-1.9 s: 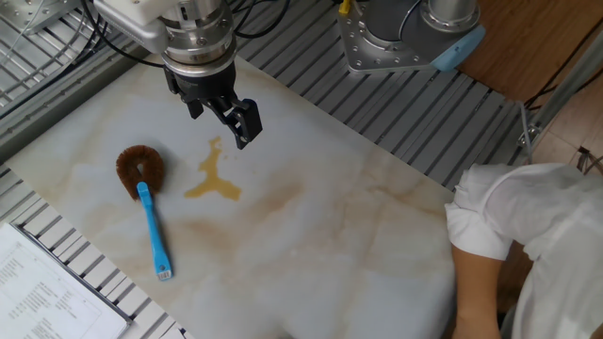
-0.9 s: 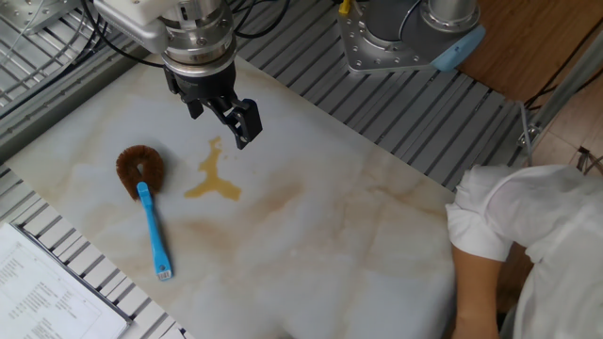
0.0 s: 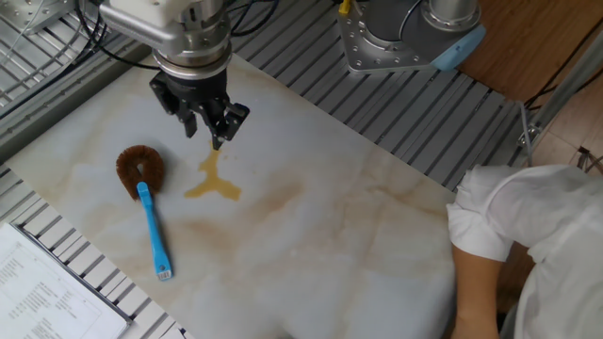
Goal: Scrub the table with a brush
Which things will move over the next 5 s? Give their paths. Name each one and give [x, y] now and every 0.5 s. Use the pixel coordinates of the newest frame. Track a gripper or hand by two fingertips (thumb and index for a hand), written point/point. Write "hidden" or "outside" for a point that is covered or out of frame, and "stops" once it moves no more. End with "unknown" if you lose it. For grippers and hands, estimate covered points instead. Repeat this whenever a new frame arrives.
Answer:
gripper: [218, 144]/[192, 132] [210, 150]/[176, 142] [202, 152]/[169, 145] [200, 149]/[169, 142] [185, 156]/[154, 151] [180, 156]/[151, 152] [172, 162]/[142, 158] [168, 179]/[137, 177] [169, 174]/[120, 169] [158, 184]/[113, 181] [154, 193]/[111, 191]

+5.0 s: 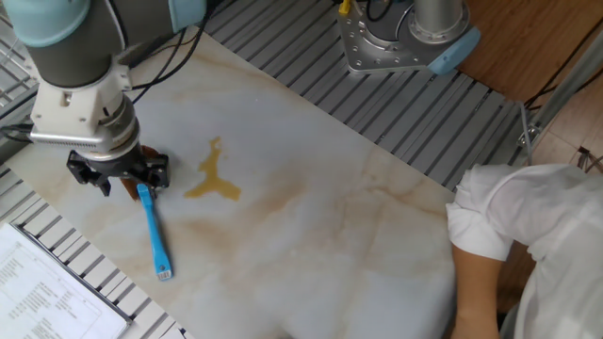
brown brush with blue handle: [146, 207] [146, 207] [146, 207] [146, 207] [146, 207] [146, 207] [146, 207] [146, 207] [158, 208] [166, 204] [171, 215]
gripper: [154, 194]/[111, 192] [148, 199]/[104, 196] [148, 203]/[105, 200] [163, 206]/[121, 203] [173, 220]/[132, 218] [174, 230]/[136, 229] [176, 237]/[142, 240] [168, 228]/[139, 233] [160, 235]/[159, 235] [166, 229]/[166, 229] [163, 237]/[162, 237]

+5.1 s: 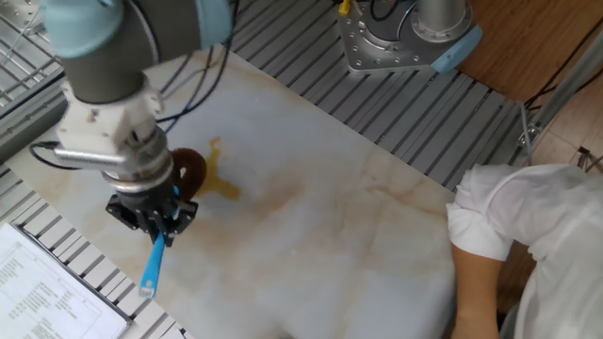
brown brush with blue handle: [171, 218] [172, 230] [173, 244] [175, 235] [178, 224] [187, 213] [198, 209] [202, 209] [195, 214] [191, 216] [188, 208]
gripper: [166, 243]/[165, 242] [167, 257]/[166, 257] [166, 268]/[166, 268] [166, 259]/[165, 259] [172, 243]/[172, 243] [177, 237]/[176, 237] [192, 227]/[192, 227] [195, 230]/[194, 230] [183, 233]/[182, 233] [189, 243]/[188, 243] [202, 242]/[201, 242]

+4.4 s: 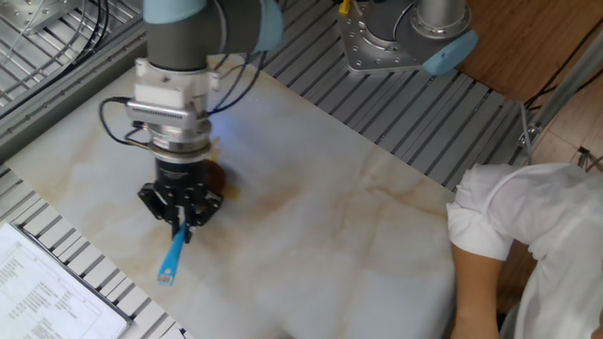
brown brush with blue handle: [191, 218] [188, 209] [185, 201] [187, 206] [198, 220] [200, 220] [194, 201] [192, 180] [193, 194] [193, 208] [191, 213]
gripper: [183, 239]/[182, 239] [203, 245]/[202, 245] [182, 221]/[182, 221] [177, 226]/[176, 226] [192, 242]/[191, 242] [194, 245]/[193, 245] [186, 219]/[185, 219] [187, 198]/[187, 198] [196, 225]/[195, 225] [200, 249]/[199, 249] [181, 233]/[180, 233]

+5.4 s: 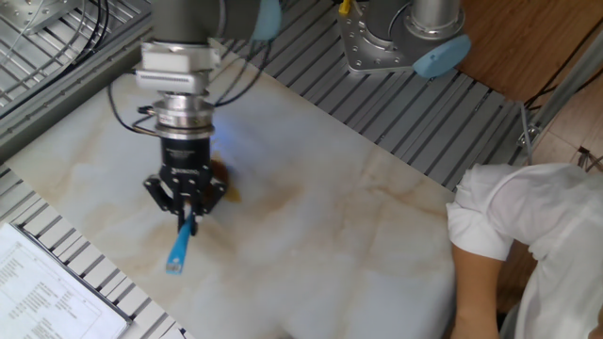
brown brush with blue handle: [196, 212] [220, 228] [208, 223] [185, 207] [206, 217] [210, 221] [194, 205] [188, 194] [188, 200] [185, 211] [191, 225]
gripper: [188, 233]/[187, 233] [211, 250]/[210, 250] [203, 246]/[202, 245] [177, 229]/[176, 229] [191, 235]/[190, 235] [206, 248]/[206, 248] [182, 227]/[181, 227] [182, 212]/[181, 212] [183, 218]/[182, 218] [176, 235]/[176, 235] [184, 250]/[183, 250]

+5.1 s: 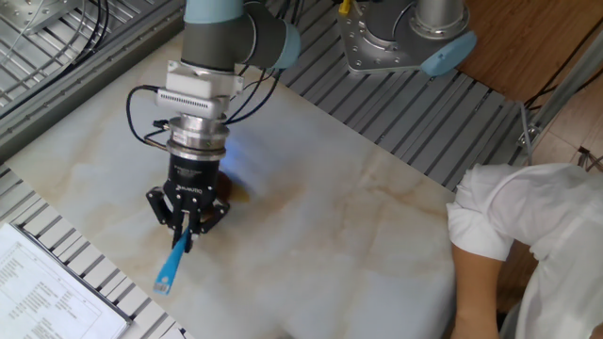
brown brush with blue handle: [193, 228] [187, 207] [202, 217] [206, 214] [203, 203] [207, 199] [206, 197] [202, 196] [202, 186] [215, 207] [227, 205]
human hand: outside outside outside outside [388, 284]/[371, 267] [287, 153]/[256, 116] [301, 196]/[278, 167] [343, 284]/[335, 270] outside outside outside
gripper: [184, 250]/[183, 250] [177, 232]/[177, 231] [195, 235]/[194, 235] [198, 243]/[197, 243] [188, 216]/[187, 215] [197, 222]/[196, 222] [205, 247]/[204, 247] [195, 226]/[194, 226] [193, 205]/[192, 205] [205, 228]/[204, 228] [219, 231]/[218, 231]

